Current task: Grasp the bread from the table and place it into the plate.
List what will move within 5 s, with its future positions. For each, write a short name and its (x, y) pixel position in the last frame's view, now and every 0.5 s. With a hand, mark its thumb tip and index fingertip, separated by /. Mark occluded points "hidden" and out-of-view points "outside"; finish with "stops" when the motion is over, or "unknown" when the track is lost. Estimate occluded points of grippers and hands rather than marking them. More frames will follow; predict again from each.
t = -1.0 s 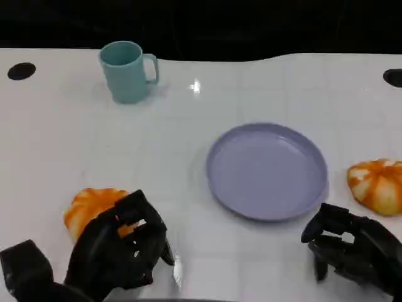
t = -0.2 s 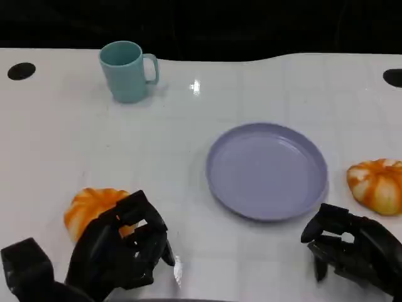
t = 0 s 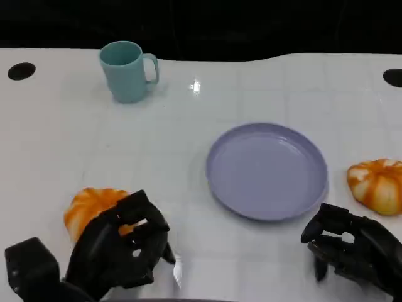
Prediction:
orange striped bread roll: (102, 217) (102, 217) (102, 217) (102, 217) (102, 217) (104, 215) (107, 203) (122, 170) (156, 140) (223, 117) (260, 125)
left robot hand: (174, 263)/(168, 230) (151, 248)/(166, 181) (106, 257)/(138, 184) (97, 255)/(131, 186) (93, 248)/(123, 194) (95, 244)/(125, 197) (99, 229)/(125, 191) (111, 196)/(135, 159) (141, 168)/(167, 130) (206, 147)/(232, 108) (243, 154)/(269, 117)

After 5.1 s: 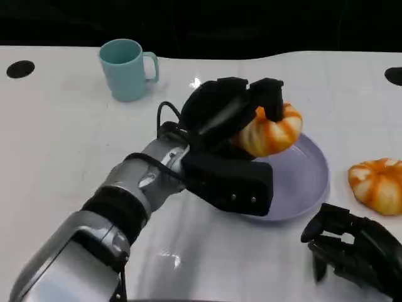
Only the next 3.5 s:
orange striped bread roll: (266, 128) (268, 149) (271, 175) (280, 181) stops
left robot hand: (249, 157)/(275, 120) (256, 175)/(280, 142) (255, 189)/(287, 142) (257, 190)/(289, 127) (253, 192)/(279, 120) (235, 194)/(255, 127) (205, 210)/(214, 163) (198, 232)/(188, 196)

